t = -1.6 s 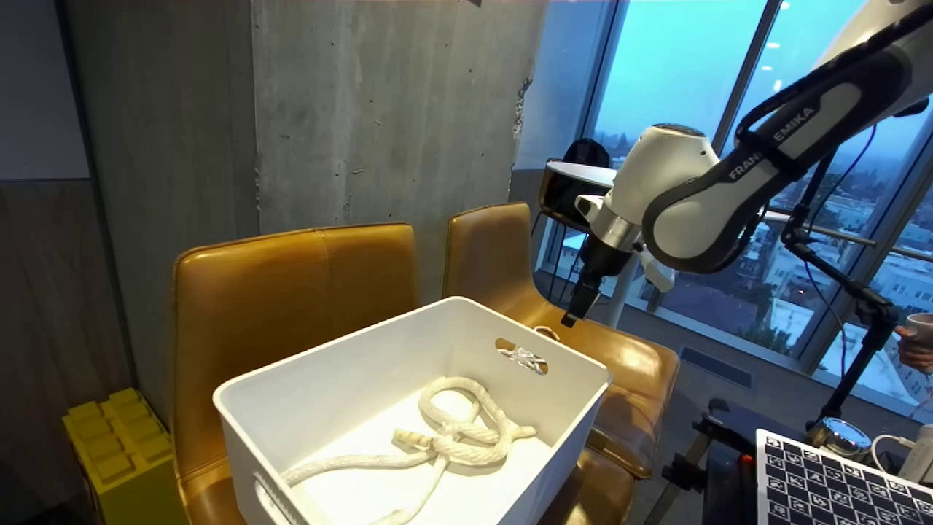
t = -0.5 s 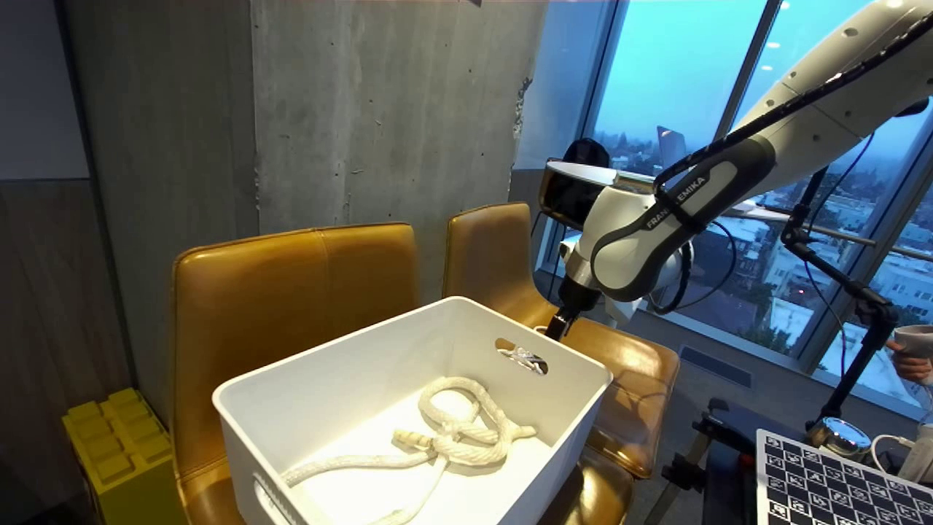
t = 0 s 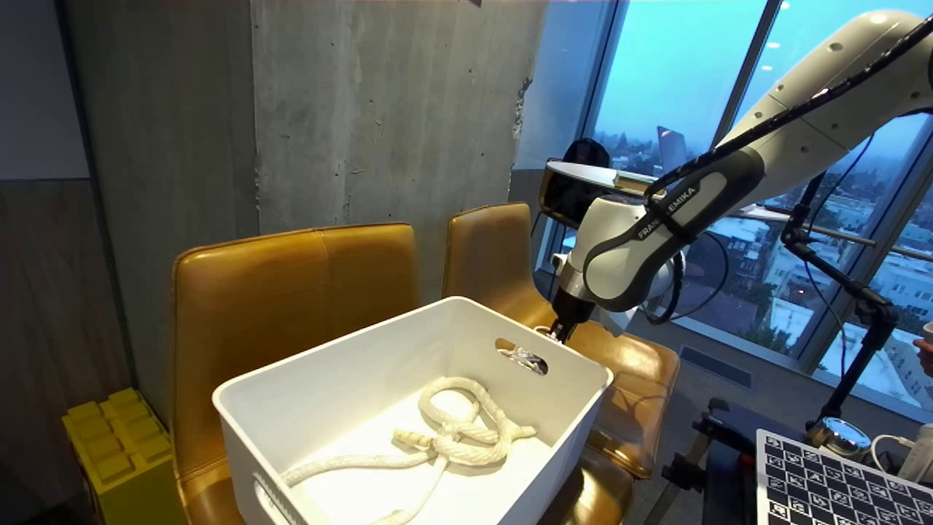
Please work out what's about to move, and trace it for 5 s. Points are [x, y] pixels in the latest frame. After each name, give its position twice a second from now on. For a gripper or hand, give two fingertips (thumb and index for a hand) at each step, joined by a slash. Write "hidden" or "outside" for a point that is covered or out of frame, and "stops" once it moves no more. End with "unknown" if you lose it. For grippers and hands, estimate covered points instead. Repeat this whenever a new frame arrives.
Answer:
short frayed white rope: [534, 365] [519, 322] [504, 265] [487, 184] [465, 216] [428, 453] [426, 468] stops
human hand: [927, 346]/[914, 343] outside outside outside outside outside outside [929, 330]/[915, 327] [917, 342]/[902, 338] [906, 351]/[887, 347] [903, 353]/[883, 351]
gripper: [552, 356]/[545, 365] [533, 346]/[533, 346] [506, 266]/[505, 267] [490, 145]/[489, 145] [487, 169]/[486, 170] [512, 227]/[502, 244] [558, 236]/[547, 260] [587, 290]/[578, 315] [594, 318]/[584, 341] [560, 338]/[550, 361] [522, 347]/[509, 372]

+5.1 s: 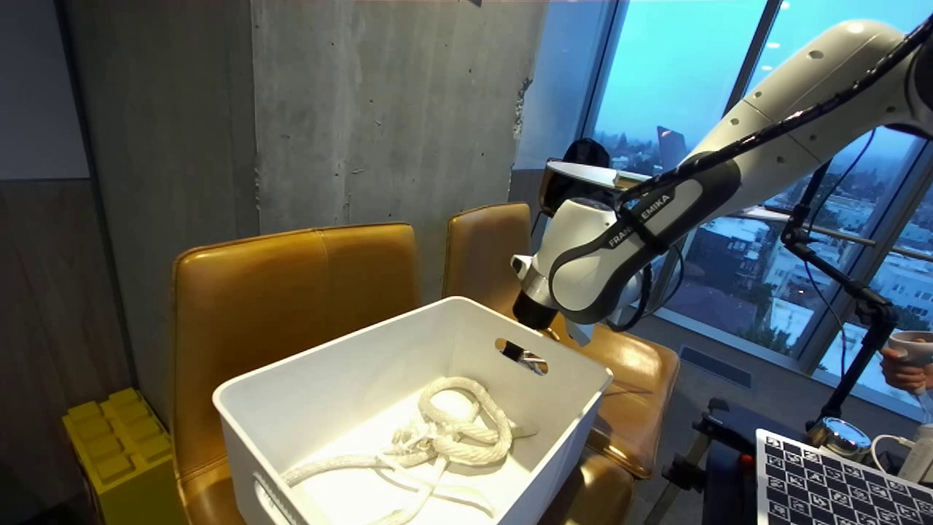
short frayed white rope: [426, 468] [425, 468] [424, 468] [422, 469] [417, 474] [412, 480] stops
long thin white rope: [526, 356] [527, 357] [527, 359] [527, 361] [526, 364] [524, 367] [529, 358] [543, 329] [548, 284] [538, 232] [558, 207]
human hand: [902, 353]/[882, 351] [907, 359]/[887, 357] [911, 364]/[892, 362] [915, 367]/[897, 364] [918, 356]/[902, 353] [922, 346]/[907, 342] [924, 340]/[910, 335] outside outside outside outside
gripper: [514, 350]/[501, 374] [500, 347]/[487, 371] [505, 361]/[492, 386] [503, 372]/[493, 390] [494, 392]/[492, 396] [492, 396]/[492, 396] [496, 384]/[496, 384] [521, 283]/[521, 283] [543, 195]/[543, 195] [559, 60]/[559, 60] outside

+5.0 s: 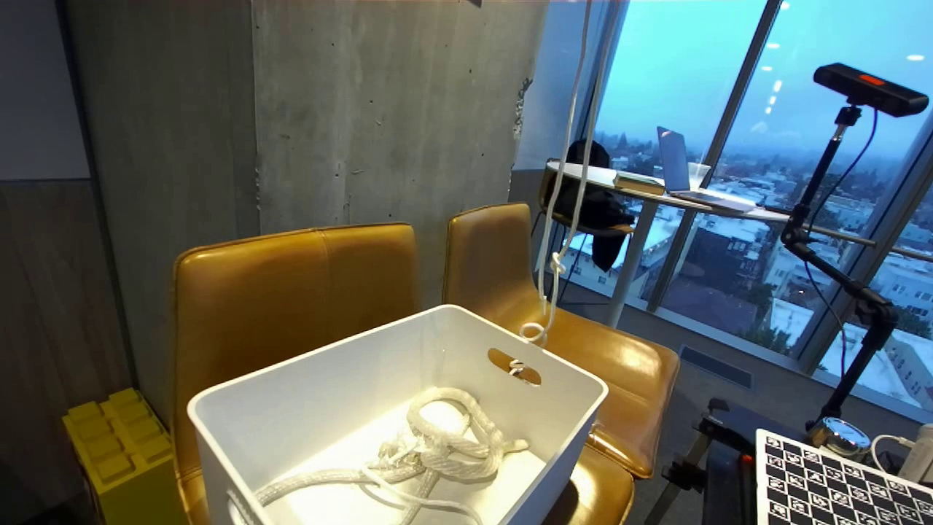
long thin white rope: [558, 207] [547, 180] [528, 153] [494, 143] [472, 199] [449, 255] [440, 345] [445, 436] [438, 466] [434, 472] [434, 472]
gripper: outside outside outside outside outside outside [445, 164]/[445, 164] [487, 299]/[487, 301] [520, 297]/[524, 327] [545, 247]/[556, 283] [530, 278]/[547, 311]

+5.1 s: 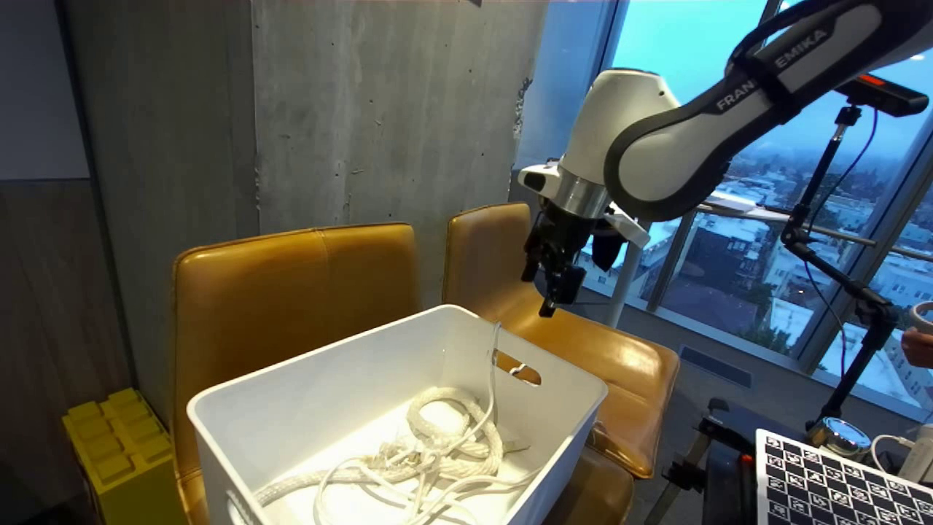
long thin white rope: [434, 472] [434, 472] [432, 474] [429, 474] [431, 456] [433, 439] [423, 470] [417, 490] stops
human hand: [921, 335]/[905, 334] [919, 346]/[903, 345] [921, 347]/[906, 346] [924, 347]/[910, 346] outside outside outside outside [923, 331]/[908, 330] [916, 344]/[897, 348] [909, 358]/[886, 367]
gripper: [527, 282]/[544, 314] [506, 317]/[529, 350] [488, 331]/[511, 362] [491, 351]/[500, 364] [498, 342]/[499, 343] [491, 270]/[492, 272] [492, 253]/[501, 269] [535, 242]/[555, 281] [569, 265]/[590, 303] [563, 308]/[582, 338] [535, 349]/[553, 378]

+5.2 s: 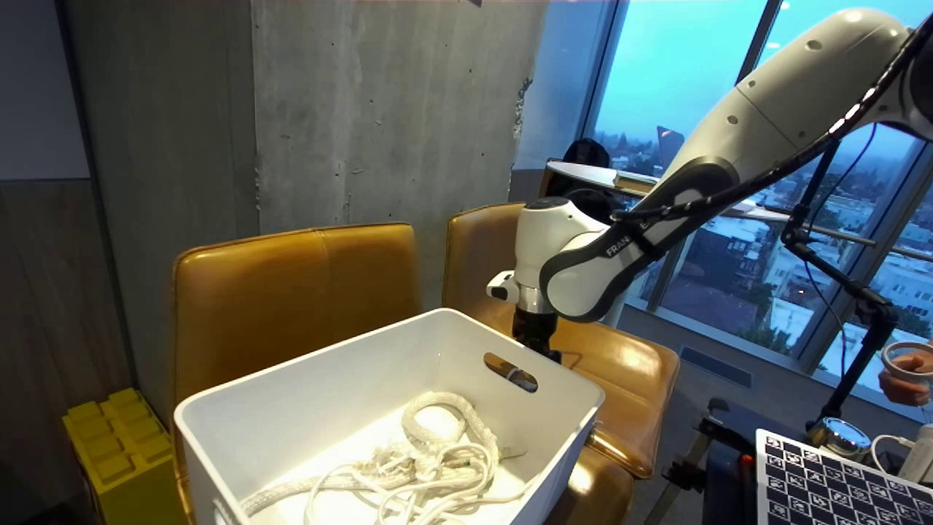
looped frayed white rope: [519, 384] [519, 384] hidden hidden hidden [564, 426] [542, 313] [511, 260] [513, 276] [496, 326] [454, 391]
human hand: [907, 363]/[882, 375] [909, 373]/[887, 383] [912, 374]/[893, 387] [914, 375]/[897, 389] outside outside outside outside outside outside outside
gripper: [523, 360]/[542, 390] [517, 368]/[540, 396] [516, 372]/[534, 393] [517, 377]/[521, 382] [530, 387]/[530, 387] [552, 375]/[552, 375] [546, 282]/[546, 282] [523, 194]/[523, 194] [522, 230]/[522, 230] [516, 256]/[516, 256] [505, 262]/[518, 281]

